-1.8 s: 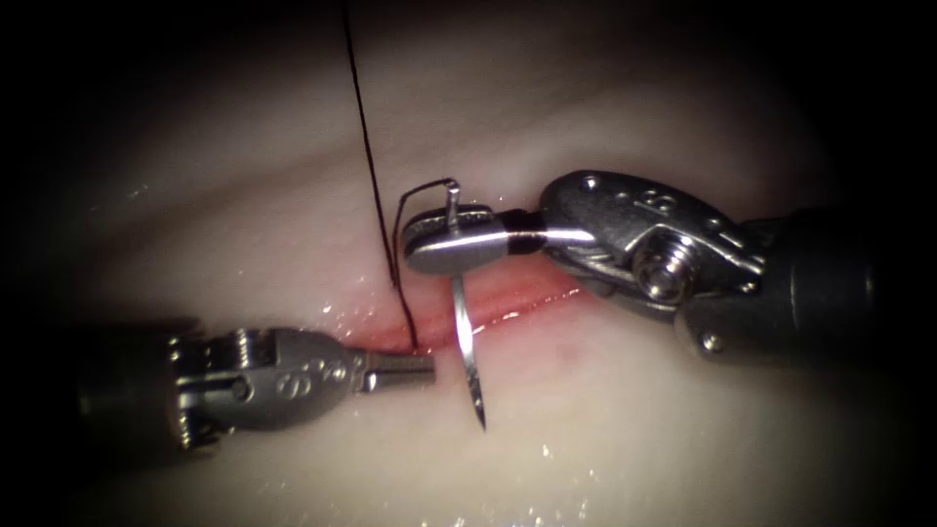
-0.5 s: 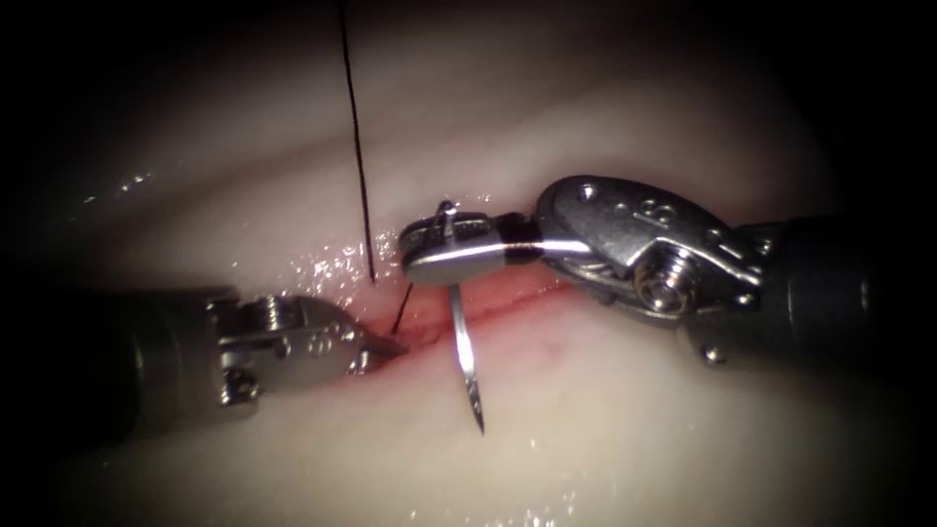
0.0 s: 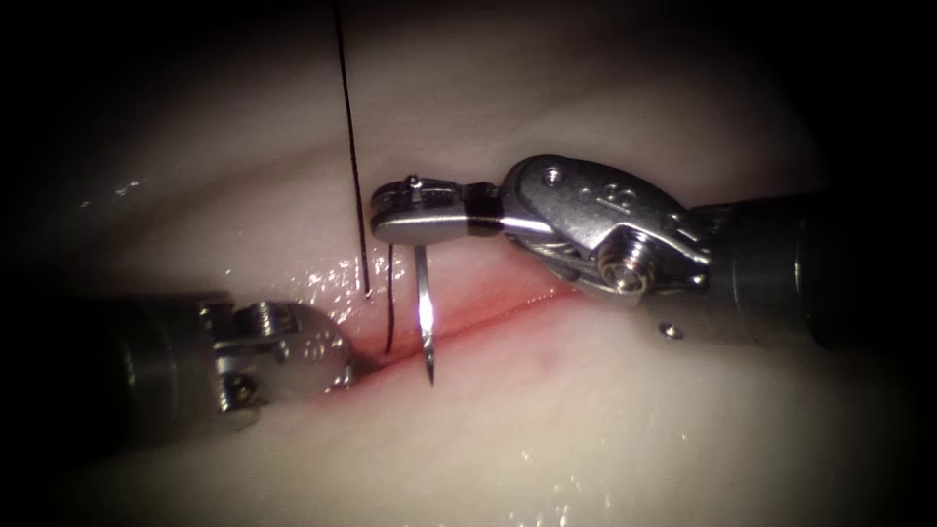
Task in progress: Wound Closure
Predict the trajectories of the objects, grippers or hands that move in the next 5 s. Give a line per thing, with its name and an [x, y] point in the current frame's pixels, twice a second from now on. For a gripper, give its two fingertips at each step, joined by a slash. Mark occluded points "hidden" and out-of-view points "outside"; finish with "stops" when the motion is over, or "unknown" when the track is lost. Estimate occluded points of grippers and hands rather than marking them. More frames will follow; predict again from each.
curved metal needle: [423, 283] [414, 291] [395, 300] [383, 310] [374, 320] [370, 325] [370, 335] [379, 334] [390, 331] [398, 321] [401, 311]
left gripper: [385, 362]/[381, 369] [389, 359]/[385, 369] [387, 365]/[383, 374] [381, 367]/[377, 377] [375, 369]/[370, 380] [370, 371]/[365, 382] [364, 380]/[360, 391] [378, 428]/[377, 444] [396, 486]/[401, 508] outside [452, 498]/[455, 517]
right gripper: [372, 199]/[370, 227] [366, 196]/[365, 228] [348, 212]/[345, 244] [338, 228]/[335, 260] [331, 244]/[327, 276] [325, 249]/[323, 281] [320, 264]/[321, 294] [326, 268]/[326, 297] [334, 270]/[333, 297] [346, 258]/[343, 284] [351, 247]/[348, 269]

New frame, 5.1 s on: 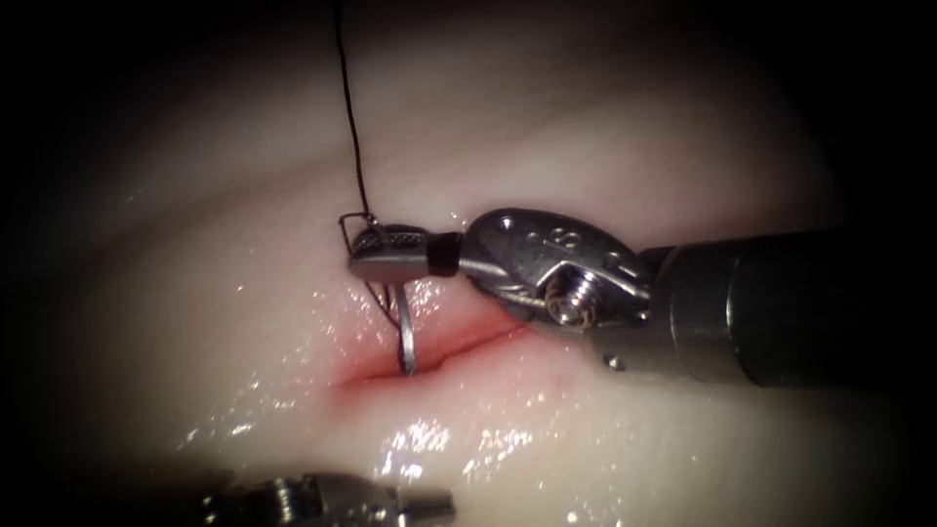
curved metal needle: [401, 309] [401, 325] [400, 342] [402, 355] [405, 365] [406, 375] [405, 383] [405, 398] [402, 420] [400, 442] [402, 414]
black suture thread: [365, 212] [365, 223] [366, 234] [367, 243] [370, 250] [371, 256] [369, 260] [371, 264] [371, 268] [372, 273] [369, 264]
left gripper: [452, 498]/[455, 517] [440, 499]/[443, 517] [428, 500]/[431, 517] [416, 505]/[418, 520] [404, 511]/[405, 525] [401, 516]/[402, 525] [387, 522]/[387, 525] [374, 524]/[374, 525] [386, 520]/[386, 525] [399, 516]/[399, 525] [416, 469]/[422, 504]
right gripper: [351, 244]/[348, 266] [351, 260]/[347, 282] [350, 276]/[346, 297] [352, 289]/[348, 310] [356, 301]/[352, 323] [358, 312]/[353, 333] [355, 322]/[350, 341] [354, 344]/[350, 360] [351, 383]/[347, 398] [348, 423]/[343, 435] [395, 373]/[392, 391]

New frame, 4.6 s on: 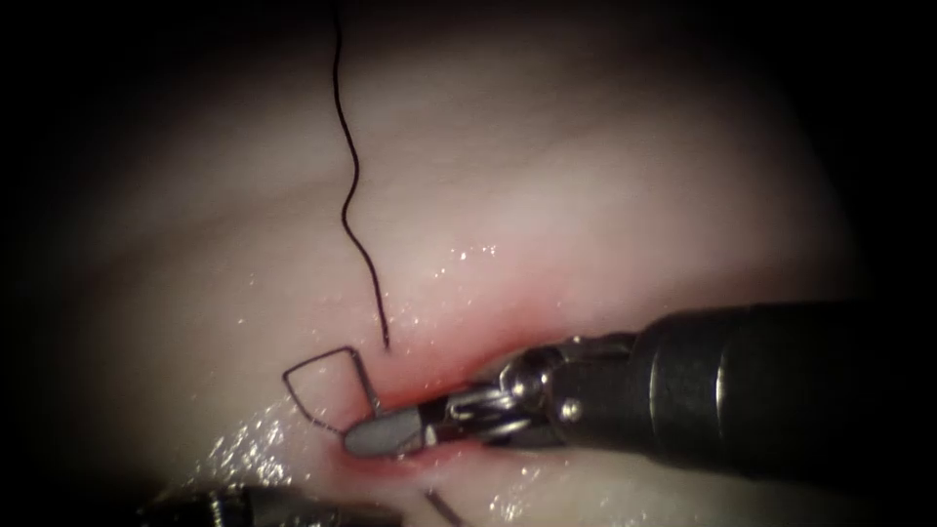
curved metal needle: [400, 446] [402, 407] [404, 367] [406, 341] [419, 369] [430, 452] [349, 499] [237, 432] [148, 312] [146, 321] [183, 410]
black suture thread: [372, 274] [369, 262] [365, 250] [364, 242] [372, 240] [384, 244] [386, 244] [378, 250] [344, 247] [341, 258] [363, 268]
left gripper: [401, 515]/[401, 525] [420, 458]/[428, 499] [438, 400]/[454, 471] [461, 367]/[476, 432] [484, 386]/[494, 416] [477, 440]/[481, 468] [415, 500]/[411, 514] [247, 479]/[247, 515] [148, 384]/[163, 446] [191, 427]/[211, 478] outside
right gripper: [347, 430]/[343, 442] [407, 358]/[405, 378] [466, 286]/[466, 314] [502, 248]/[504, 281] [500, 258]/[505, 305] [489, 307]/[501, 374] [437, 381]/[463, 474] [397, 378]/[426, 485] [381, 360]/[402, 464] [397, 370]/[403, 421] outside

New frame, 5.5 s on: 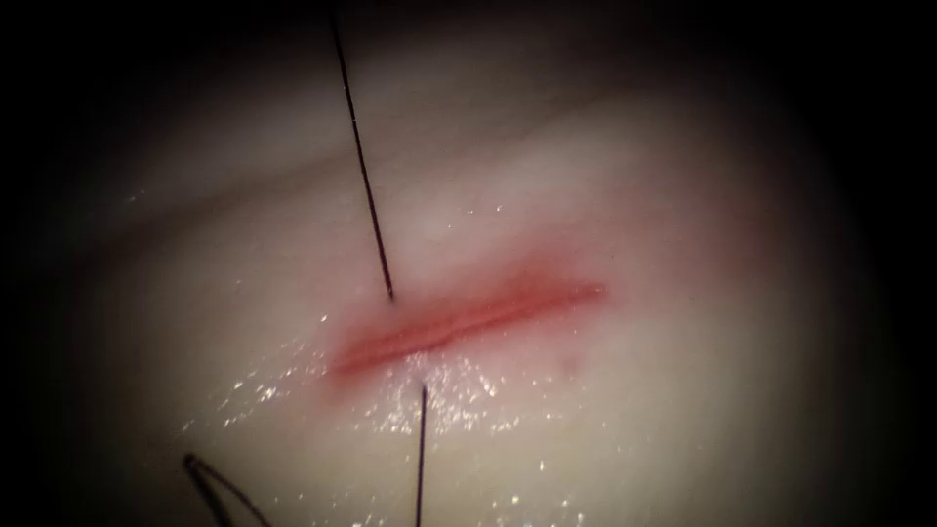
curved metal needle: [209, 495] hidden [44, 315] [95, 366] [146, 417] hidden hidden hidden hidden [108, 268] [173, 279]
black suture thread: [384, 266] [286, 351] [287, 329] [305, 333] [322, 337] [306, 331] [291, 326] [278, 318] [277, 337] [282, 360] [295, 337]
left gripper: outside outside [89, 407]/[114, 451] outside outside outside outside outside outside [168, 326]/[189, 359] [240, 343]/[259, 376]
right gripper: outside [426, 416]/[455, 525] [387, 318]/[398, 426] outside outside outside outside [427, 365]/[438, 457] [396, 405]/[395, 425] [406, 496]/[406, 517] outside

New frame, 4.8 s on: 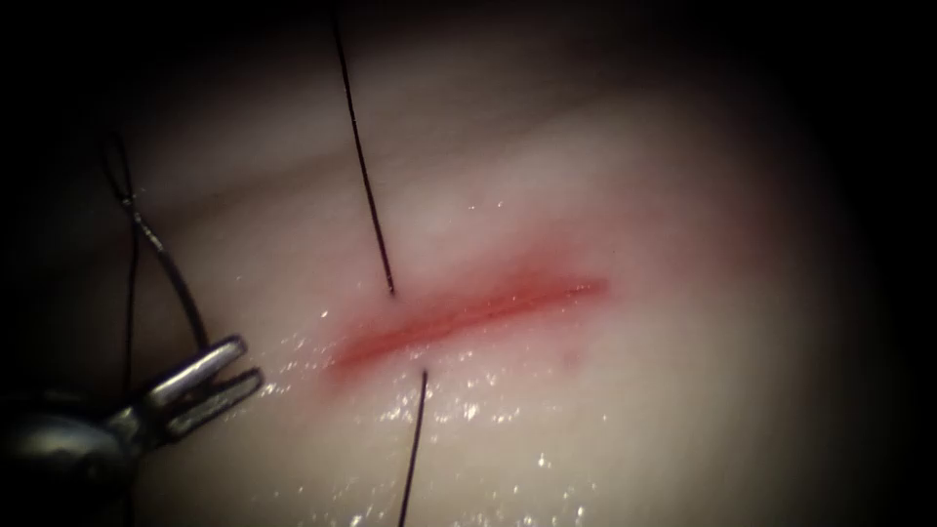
curved metal needle: [174, 280] [172, 278] [171, 278] [170, 280] [170, 281] [168, 280] [165, 279] [148, 269] stops
black suture thread: [293, 329] [297, 348] [303, 350] [307, 337] [299, 331] [315, 328] [388, 341] [356, 332] [344, 329] stops
left gripper: [242, 344]/[261, 378] [238, 340]/[257, 374] [233, 339]/[252, 373] [230, 342]/[249, 375] [231, 342]/[251, 376] [230, 340]/[250, 374] [226, 339]/[244, 371] [211, 329]/[229, 362] [211, 326]/[230, 360] [215, 331]/[232, 365] [213, 334]/[231, 367]
right gripper: outside outside [432, 332]/[451, 447] [416, 355]/[426, 424] [445, 404]/[445, 425] outside [480, 445]/[505, 525] outside [643, 294]/[663, 419] [467, 301]/[495, 406] [417, 342]/[434, 401]

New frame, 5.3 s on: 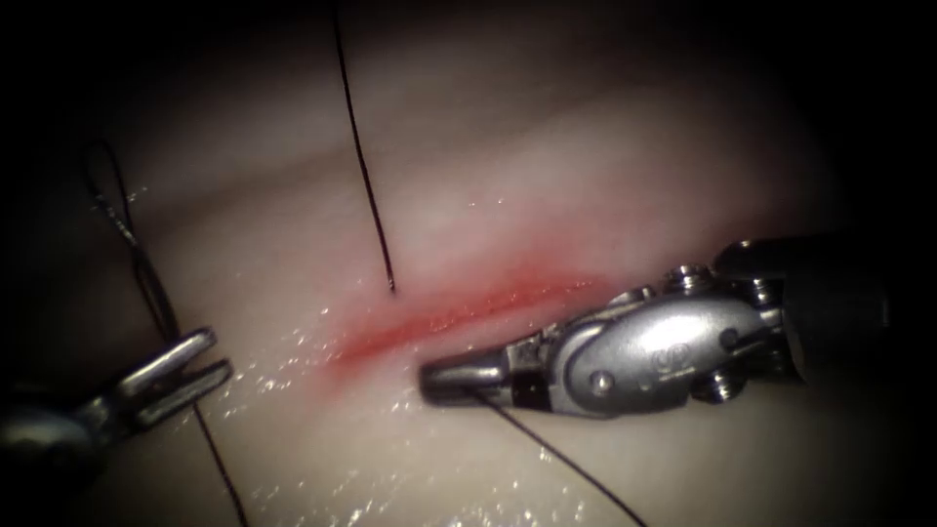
black suture thread: [348, 329] [307, 322] [303, 322] [315, 322] [315, 322] [322, 322] [310, 335] [291, 355] [292, 366] [403, 362] [461, 344]
right gripper: [420, 373]/[423, 394] [498, 525]/[502, 525] outside [498, 525]/[520, 525] [403, 362]/[439, 465] [397, 372]/[400, 391] [443, 483]/[449, 488] outside outside [645, 392]/[670, 481] [659, 179]/[685, 299]

